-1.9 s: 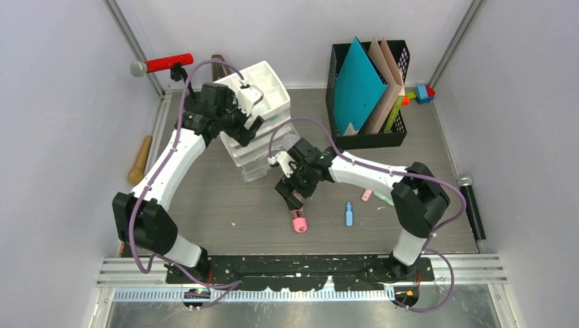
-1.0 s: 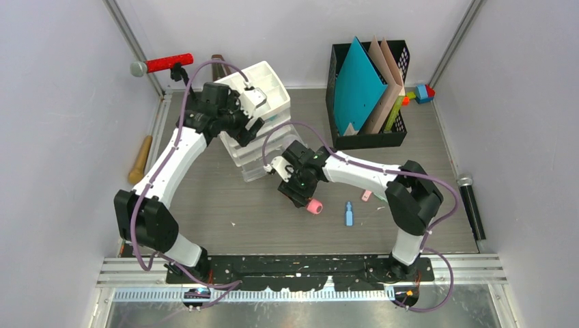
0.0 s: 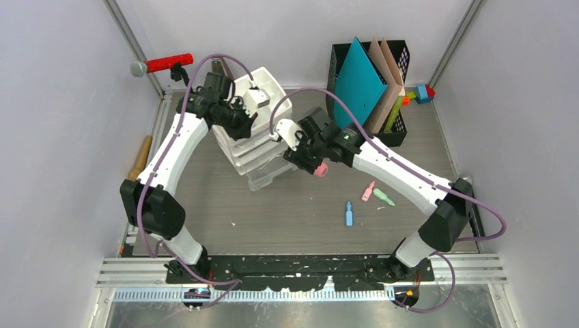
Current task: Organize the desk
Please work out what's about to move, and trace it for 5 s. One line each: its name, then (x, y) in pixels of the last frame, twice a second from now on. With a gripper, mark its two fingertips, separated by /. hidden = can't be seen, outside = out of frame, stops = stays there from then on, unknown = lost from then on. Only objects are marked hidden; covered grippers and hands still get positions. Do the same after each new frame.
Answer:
pink-capped tube of pens: (308, 165) (303, 165) (298, 165) (289, 162) (275, 159) (272, 164) (269, 168) stops
robot's left gripper: (250, 134)/(251, 135) (249, 141)/(250, 142) (242, 137)/(250, 154) (210, 112)/(231, 136) (171, 102)/(203, 120) (166, 102)/(198, 119) (170, 102)/(202, 118) (178, 107)/(208, 124) (183, 109)/(212, 126) stops
robot's right gripper: (300, 166)/(306, 153) (295, 160)/(299, 145) (290, 170)/(290, 154) (290, 170)/(289, 154) (269, 169)/(265, 155) (263, 175)/(259, 161) (262, 176)/(258, 152) (279, 164)/(280, 139) (290, 162)/(295, 140) (285, 165)/(293, 143) (286, 167)/(293, 147)

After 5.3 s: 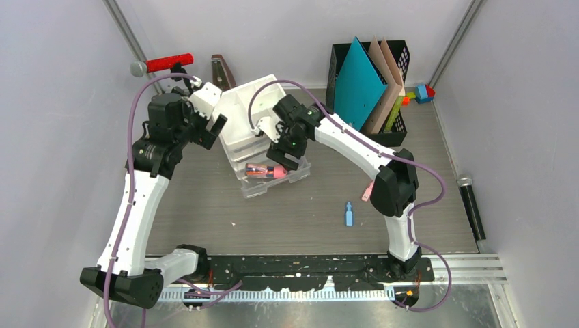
robot's left gripper: (185, 111)/(214, 128) (186, 112)/(214, 130) (187, 113)/(215, 131) (187, 113)/(215, 130) (183, 114)/(214, 126) (180, 114)/(212, 122) (169, 115)/(202, 120) (149, 120)/(183, 119) stops
robot's right gripper: (287, 170)/(293, 150) (289, 172)/(295, 153) (290, 171)/(295, 156) (281, 155)/(287, 138) (270, 142)/(276, 124) (259, 121)/(265, 101) (248, 122)/(253, 102) (234, 129)/(238, 109) stops

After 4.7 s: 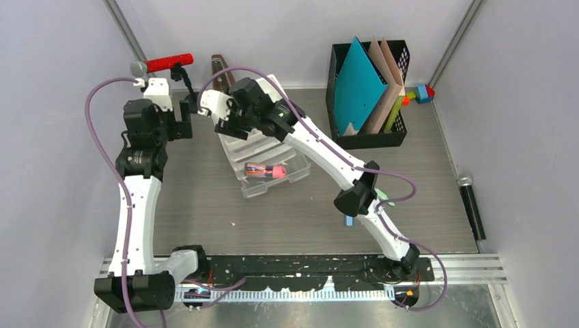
white drawer organizer: (256, 130) (256, 130) (256, 130) (256, 130) (254, 128) (250, 122) (248, 119) (248, 117) (248, 115) (247, 111) (249, 110)
clear plastic drawer: (273, 171) (273, 171) (273, 171) (273, 171) (272, 170) (270, 163) (266, 159) (260, 157) (257, 155) (256, 151) (254, 141)
pink-capped tube of pens: (265, 170) (265, 170) (265, 170) (265, 170) hidden hidden hidden hidden (252, 154) (252, 151) hidden
clear jar of paper clips: hidden hidden (236, 119) (236, 119) (235, 117) (231, 112) (230, 109) (230, 106) (230, 104) (230, 98) (232, 99)
robot's left gripper: (152, 121)/(185, 120) (156, 120)/(189, 120) (188, 122)/(215, 130) (192, 121)/(218, 124) (189, 123)/(216, 124) (187, 122)/(214, 124) (194, 122)/(218, 120) (211, 119)/(220, 116) (215, 110)/(217, 109) (216, 105)/(217, 105) (218, 104)/(219, 104)
robot's right gripper: (231, 129)/(237, 107) (231, 130)/(238, 103) (246, 128)/(257, 101) (293, 185)/(296, 162) (297, 203)/(297, 187) (283, 191)/(285, 176) (279, 185)/(282, 170) (278, 184)/(281, 169) (272, 178)/(275, 163) (267, 173)/(273, 158) (253, 172)/(260, 159)

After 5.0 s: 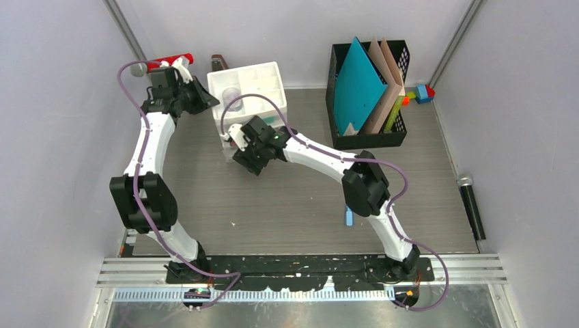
white drawer organizer: (249, 110) (252, 110) (256, 113) (262, 121) (266, 131) (263, 141) stops
clear plastic drawer: (253, 140) (256, 139) (258, 141) (265, 150) (271, 160) (271, 169) (271, 169) (270, 168) stops
clear jar of paper clips: (233, 99) (235, 100) (238, 104) (247, 115) (254, 126) (254, 138) stops
robot's left gripper: (218, 105)/(220, 104) (222, 105)/(224, 105) (224, 108)/(225, 108) (231, 123)/(235, 121) (241, 138)/(247, 136) (235, 161)/(248, 159) (213, 148)/(237, 152) (211, 106)/(234, 114) (229, 111)/(240, 115) (233, 119)/(236, 120) (232, 125)/(234, 125)
robot's right gripper: (251, 170)/(259, 157) (250, 159)/(257, 145) (261, 162)/(265, 146) (276, 174)/(279, 157) (296, 179)/(300, 161) (311, 172)/(317, 155) (297, 192)/(307, 179) (292, 188)/(304, 178) (290, 187)/(303, 180) (291, 176)/(305, 173) (288, 171)/(298, 178)

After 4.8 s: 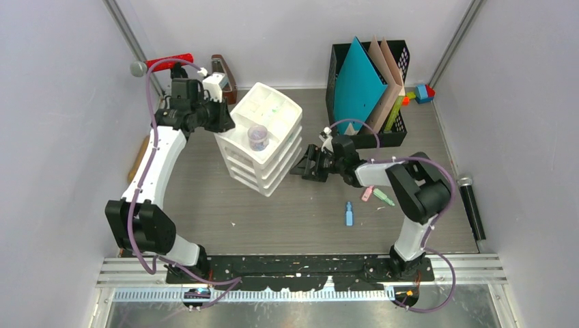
clear plastic drawer: (267, 165) (267, 165) (266, 165) (265, 164) (272, 164) (279, 163) (283, 163) (281, 164) stops
robot's right gripper: (291, 172)/(302, 177) (284, 164)/(291, 172) (282, 161)/(286, 169) (282, 161)/(284, 167) (286, 159)/(288, 166) (292, 158)/(294, 166) (302, 169)/(306, 173) (309, 178)/(316, 177) (298, 171)/(307, 163) (299, 176)/(303, 157) (299, 182)/(296, 163)

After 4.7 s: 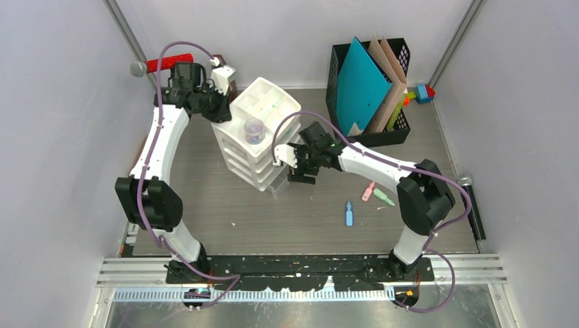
clear plastic drawer: (278, 164) (277, 165) (277, 166) (281, 169) (284, 172) (288, 174) stops
robot's left gripper: (230, 117)/(232, 118) (230, 116)/(232, 117) (230, 113)/(232, 114) (231, 112)/(232, 114) (229, 110)/(233, 114) (216, 101)/(235, 114) (203, 103)/(230, 114) (212, 125)/(237, 137) (217, 130)/(240, 143) stops
robot's right gripper: (299, 180)/(299, 160) (298, 183)/(294, 165) (295, 189)/(290, 176) (298, 190)/(296, 184) (302, 199)/(297, 181) (317, 182)/(325, 161) (355, 187)/(370, 172) (372, 199)/(386, 186) (380, 205)/(388, 196) (387, 199)/(390, 195) (344, 169)/(347, 164)

